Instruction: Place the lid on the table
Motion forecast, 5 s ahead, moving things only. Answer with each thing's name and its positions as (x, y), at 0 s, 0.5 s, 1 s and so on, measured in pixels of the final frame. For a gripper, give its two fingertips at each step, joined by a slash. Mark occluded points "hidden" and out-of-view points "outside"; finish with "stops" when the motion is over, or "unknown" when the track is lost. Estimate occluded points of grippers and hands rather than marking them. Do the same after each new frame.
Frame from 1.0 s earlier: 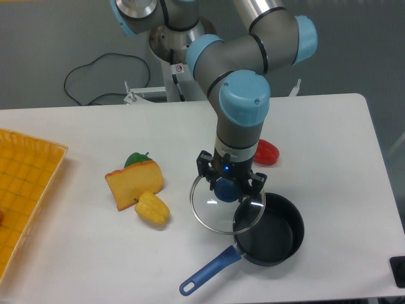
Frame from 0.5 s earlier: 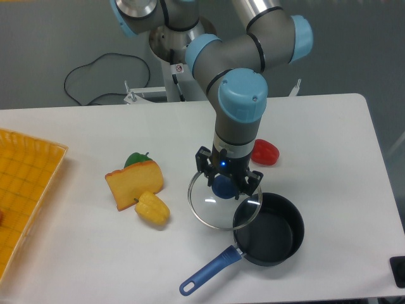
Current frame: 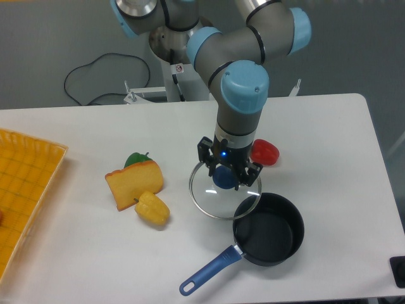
glass lid with blue knob: (225, 189) (213, 178) (207, 175) (205, 180) (208, 179) (211, 179) (212, 179) (211, 180) (211, 180) (212, 181) (213, 184)
gripper: (234, 186)/(216, 176) (221, 175)/(205, 165) (214, 172)/(198, 162) (212, 182)/(197, 171) (212, 179)/(199, 168) (217, 180)/(204, 167) (217, 180)/(204, 168) (215, 181)/(202, 168) (215, 182)/(202, 168) (216, 182)/(202, 169) (219, 184)/(202, 167)

